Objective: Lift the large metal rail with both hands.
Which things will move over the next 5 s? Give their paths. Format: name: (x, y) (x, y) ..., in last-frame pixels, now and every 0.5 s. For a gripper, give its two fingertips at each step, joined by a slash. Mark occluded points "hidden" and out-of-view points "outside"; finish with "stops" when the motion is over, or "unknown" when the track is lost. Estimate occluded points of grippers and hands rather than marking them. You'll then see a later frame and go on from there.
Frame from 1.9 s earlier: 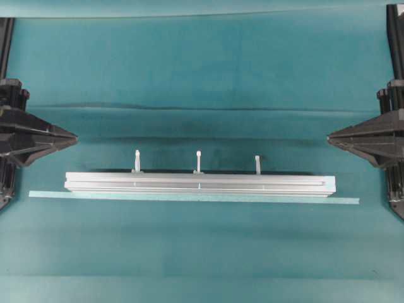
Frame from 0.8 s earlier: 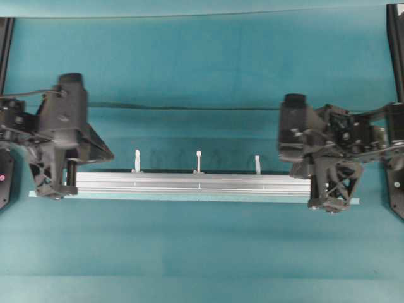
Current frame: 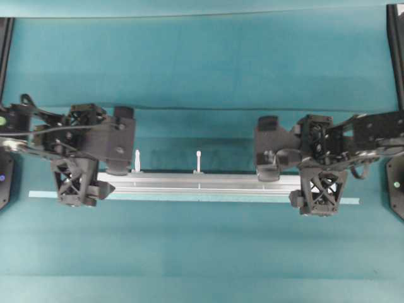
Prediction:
large silver metal rail: (200, 184) (200, 184) (200, 184) (200, 184) (200, 184) (200, 184) (201, 183) (200, 179) (199, 169) (199, 160) (198, 151)
left gripper: (118, 146)/(115, 188) (124, 151)/(121, 193) (128, 155)/(125, 194) (129, 161)/(127, 193) (129, 167)/(128, 192) (130, 172)/(129, 191) (130, 171)/(129, 190) (125, 166)/(124, 186) (114, 155)/(112, 178) (102, 143)/(100, 168) (90, 131)/(87, 159)
right gripper: (288, 153)/(288, 197) (284, 156)/(283, 199) (281, 160)/(280, 200) (279, 165)/(278, 198) (277, 170)/(276, 196) (275, 175)/(274, 194) (276, 174)/(275, 194) (281, 169)/(279, 190) (294, 158)/(292, 182) (310, 148)/(308, 176) (323, 139)/(320, 171)

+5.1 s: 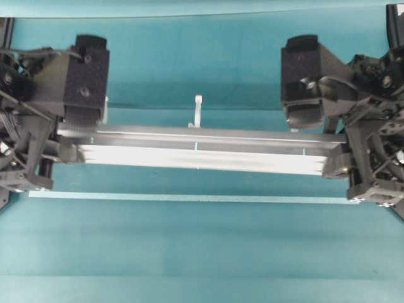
large silver metal rail: (198, 150) (202, 148) (206, 148) (207, 158) (206, 169) (199, 178) (201, 181) stops
left gripper: (87, 129)/(85, 157) (88, 126)/(86, 155) (92, 126)/(90, 155) (104, 139)/(102, 166) (117, 154)/(115, 177) (121, 165)/(119, 185) (127, 168)/(125, 187) (126, 169)/(124, 188) (128, 170)/(126, 189) stops
right gripper: (324, 138)/(322, 170) (333, 136)/(331, 170) (338, 136)/(335, 172) (321, 147)/(319, 177) (303, 159)/(301, 183) (285, 170)/(283, 191) (281, 172)/(279, 193) stops

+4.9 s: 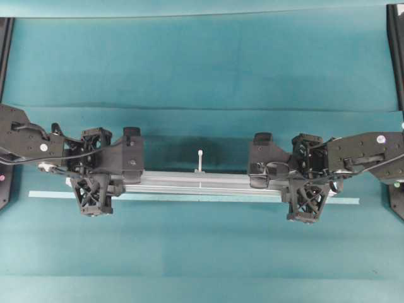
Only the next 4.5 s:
left gripper: (130, 172)/(128, 191) (130, 172)/(128, 191) (129, 171)/(127, 192) (128, 170)/(126, 193) (129, 170)/(127, 193) (125, 168)/(123, 192) (111, 157)/(109, 187) (98, 146)/(95, 182) (87, 134)/(85, 175) (85, 127)/(81, 169)
right gripper: (280, 175)/(278, 194) (280, 175)/(278, 195) (280, 175)/(278, 195) (279, 174)/(277, 196) (279, 174)/(277, 196) (280, 171)/(278, 194) (283, 157)/(280, 187) (285, 143)/(283, 179) (298, 129)/(296, 170) (315, 121)/(315, 163)

